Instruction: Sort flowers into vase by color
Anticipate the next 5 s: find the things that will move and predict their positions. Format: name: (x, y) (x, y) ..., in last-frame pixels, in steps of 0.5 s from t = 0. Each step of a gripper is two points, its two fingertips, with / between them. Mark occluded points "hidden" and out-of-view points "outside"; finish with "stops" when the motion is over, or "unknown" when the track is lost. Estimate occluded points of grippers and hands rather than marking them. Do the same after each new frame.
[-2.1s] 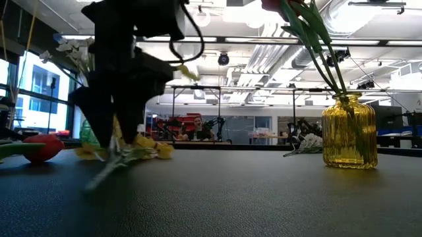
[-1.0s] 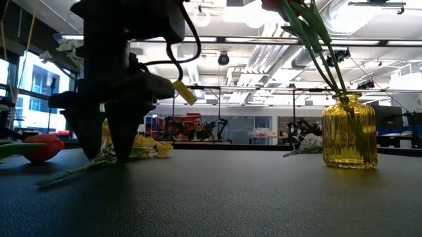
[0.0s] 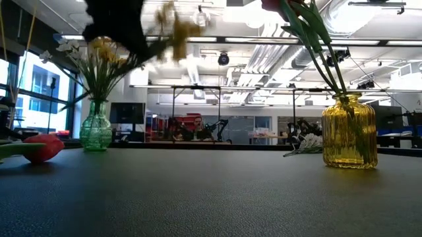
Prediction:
yellow flower bunch: (150, 47) (165, 16) (137, 6) (116, 13) (111, 16) (119, 13) (122, 11) (100, 16) (99, 25) (99, 36) (98, 46)
left gripper: (138, 61)/(145, 58) outside (127, 2)/(133, 0) (113, 23)/(118, 19) (107, 33)/(113, 27) (116, 17)/(122, 13) (119, 9)/(125, 5) (94, 28)/(99, 23) (95, 42)/(99, 37) (96, 51)/(100, 46) (94, 57)/(98, 53)

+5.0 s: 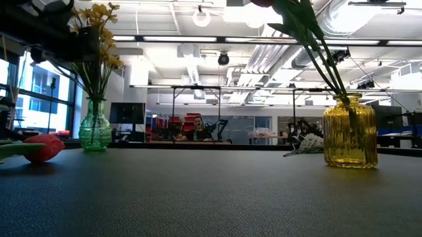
yellow flower bunch: (98, 46) (96, 47) (99, 56) (103, 56) (103, 55) (98, 56) stops
green glass vase: (95, 128) (96, 128) (96, 128) (96, 128) (96, 128) (96, 128) (103, 127) stops
left gripper: (94, 57)/(98, 53) (95, 63)/(99, 58) (98, 75)/(102, 71) (101, 80)/(105, 76) (99, 69)/(109, 63) (98, 73)/(103, 70) (96, 72)/(100, 68) (91, 68)/(104, 59) (86, 53)/(98, 43) (89, 59)/(97, 50) (93, 62)/(97, 58)

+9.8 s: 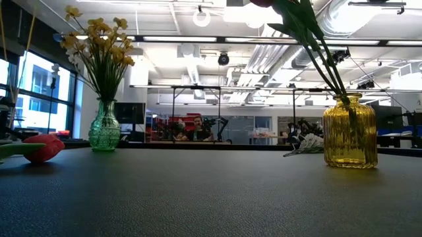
red tulip: (32, 149) (31, 149) (31, 148) (30, 147) (125, 51) (217, 26) (231, 22) (236, 23) (223, 31) (222, 35) (247, 33)

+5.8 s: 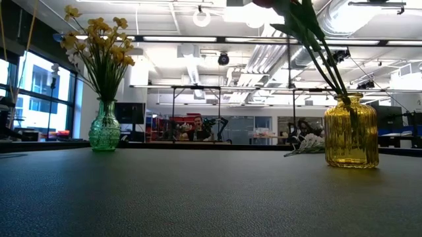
red tulip: (288, 30) (367, 21) (400, 25) (362, 36) (346, 43) (345, 49) (337, 54) (330, 58) stops
left gripper: outside outside outside (239, 51)/(243, 45) (233, 51)/(236, 46) (221, 46)/(223, 39) (218, 48)/(221, 40) (214, 51)/(218, 40) (244, 93)/(248, 87) (272, 126)/(275, 123) (287, 140)/(292, 137)

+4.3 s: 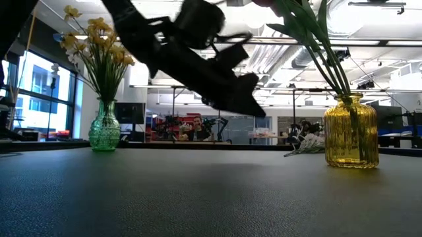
white flower bunch: (311, 145) (311, 145) (311, 145) (312, 145) (314, 145) (340, 147) (313, 145) (266, 144) (208, 142) (155, 141) (148, 145)
left gripper: (262, 118)/(266, 115) (286, 138)/(289, 135) (289, 142)/(297, 140) (288, 151)/(299, 151) (291, 157)/(295, 157) (270, 155)/(275, 155) (249, 140)/(252, 138) (193, 129)/(197, 128) (122, 113)/(127, 111) (32, 98)/(38, 97) (74, 79)/(81, 75)

